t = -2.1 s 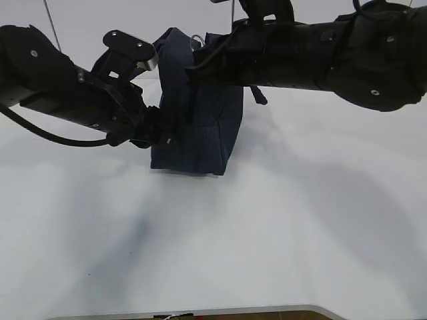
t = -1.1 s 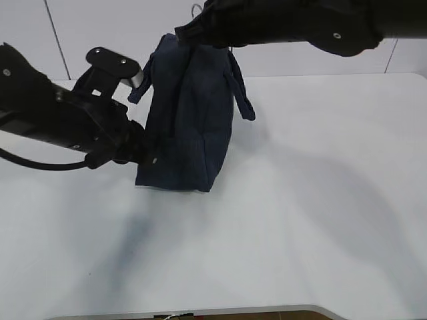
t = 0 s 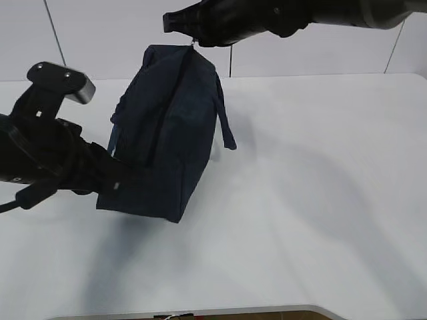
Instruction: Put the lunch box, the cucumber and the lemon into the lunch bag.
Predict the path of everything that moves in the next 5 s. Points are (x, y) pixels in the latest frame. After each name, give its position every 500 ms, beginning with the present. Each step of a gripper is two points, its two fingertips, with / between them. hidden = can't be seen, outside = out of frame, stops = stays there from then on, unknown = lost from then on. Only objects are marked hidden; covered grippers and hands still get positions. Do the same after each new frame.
navy lunch bag: (165, 132) (165, 135) (165, 138) (159, 146) (152, 154) (143, 152) (135, 150) stops
robot's left gripper: (144, 172)/(151, 175) (133, 94)/(162, 101) (168, 94)/(191, 96) (180, 111)/(182, 112) (166, 142)/(168, 143) (108, 132)/(109, 133) (93, 121)/(108, 126) (119, 63)/(136, 64) (151, 86)/(165, 85) (147, 87)/(158, 87) (139, 91)/(155, 91)
robot's right gripper: (199, 33)/(200, 33) (195, 44)/(195, 44) (188, 46)/(188, 46) (186, 33)/(187, 33) (186, 43)/(187, 43) (193, 54)/(193, 54) (196, 52)/(197, 52) (196, 52)/(197, 52) (193, 52)/(193, 52) stops

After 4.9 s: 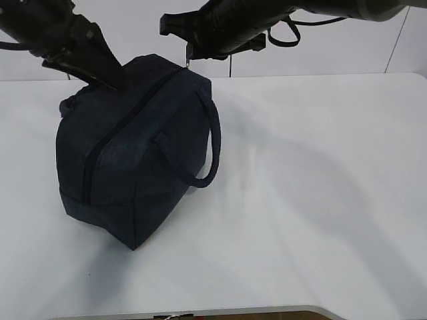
navy lunch bag: (133, 148) (132, 151) (130, 153) (129, 156) (128, 158) (127, 160) stops
robot's left gripper: (138, 84)/(153, 83) (148, 107)/(150, 107) (146, 111)/(146, 111) (146, 110)/(146, 110) (147, 112)/(147, 112) (147, 112)/(147, 112) (147, 113)/(147, 113) (148, 113)/(148, 113) (140, 112)/(151, 114) (95, 67)/(116, 69) (40, 7)/(66, 9)
robot's right gripper: (192, 52)/(193, 52) (191, 54)/(191, 54) (206, 70)/(206, 70) (203, 92)/(203, 92) (199, 102)/(199, 102) (201, 109)/(201, 109) (199, 109)/(199, 110) (198, 94)/(200, 94) (212, 34)/(237, 32) outside (257, 4)/outside

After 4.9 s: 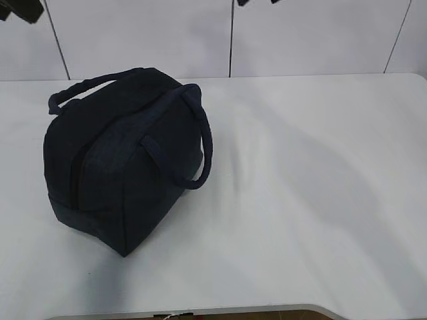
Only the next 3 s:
robot's left gripper: (49, 16)/(75, 18) outside outside stops

